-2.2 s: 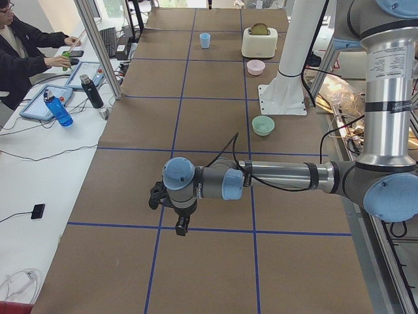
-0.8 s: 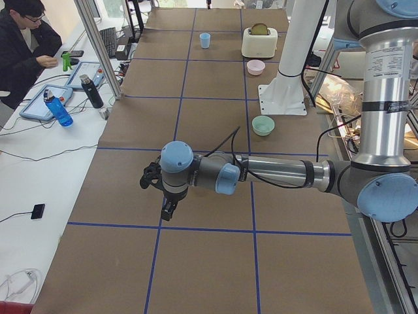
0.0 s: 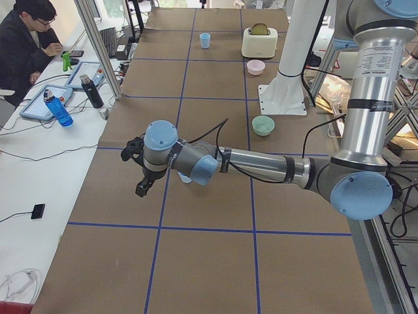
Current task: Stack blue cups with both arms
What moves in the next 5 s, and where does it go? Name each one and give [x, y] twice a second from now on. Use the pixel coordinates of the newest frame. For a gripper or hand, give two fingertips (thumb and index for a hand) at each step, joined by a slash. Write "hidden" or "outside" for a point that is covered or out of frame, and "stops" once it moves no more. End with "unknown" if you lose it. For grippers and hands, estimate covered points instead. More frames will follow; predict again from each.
light blue cup: [186, 173] [186, 173] [186, 173] [187, 164] [188, 156] [191, 141] [198, 114] [204, 97] [208, 95] [212, 94] [214, 94]
robot's left gripper: [149, 186]/[161, 169] [164, 181]/[171, 164] [172, 184]/[178, 169] [179, 182]/[182, 175] [182, 174]/[182, 173] [181, 143]/[182, 143] [191, 109]/[191, 108] [205, 94]/[206, 94] [210, 94]/[210, 93] [211, 94]/[212, 93] [208, 94]/[211, 84]

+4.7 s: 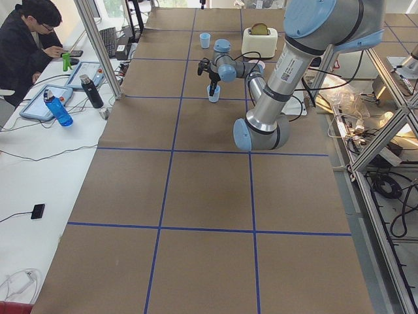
light blue cup: [205, 41] [205, 41] [205, 41] [205, 41] [205, 41] [205, 41] [205, 40] [205, 40] [202, 44] [199, 53] [196, 62]
robot's left gripper: [211, 95]/[212, 92] [204, 94]/[208, 83] [181, 109]/[188, 97] [147, 162]/[160, 146] [155, 222]/[169, 202] [164, 235]/[176, 213] [166, 237]/[178, 214] [166, 237]/[179, 215] [165, 236]/[178, 214] [174, 233]/[181, 209] [178, 233]/[185, 209]
robot's right gripper: [204, 13]/[202, 7] [203, 12]/[202, 7] [202, 15]/[202, 10] [203, 24]/[204, 18] [206, 30]/[205, 24] [206, 36]/[205, 30] [206, 40]/[205, 36] [205, 39]/[205, 39] [201, 37]/[201, 37] [192, 43]/[192, 43] [198, 58]/[198, 58]

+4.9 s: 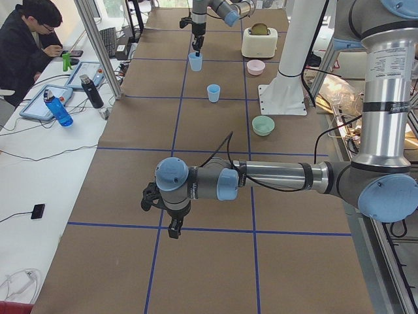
light blue cup: [195, 61] [201, 69] [207, 76] [213, 83] [214, 89] stops
human hand on the right: [59, 47]/[63, 50] [55, 46]/[57, 48] [52, 46]/[51, 45] [48, 45]/[45, 42] [58, 48]/[61, 50] [60, 48]/[65, 51] stops
robot's left gripper: [178, 233]/[185, 209] [178, 233]/[185, 210] [178, 233]/[185, 210] [178, 233]/[185, 210] [178, 234]/[185, 210] [180, 234]/[186, 210] [185, 239]/[191, 215] stops
robot's right gripper: [196, 56]/[196, 56] [208, 71]/[208, 70] [213, 76]/[213, 76] [215, 79]/[215, 79] [214, 81]/[216, 77] [204, 76]/[209, 68] [186, 48]/[188, 40] [188, 20]/[187, 12] [205, 8]/[205, 1] [213, 9]/[212, 2] [214, 9]/[213, 3]

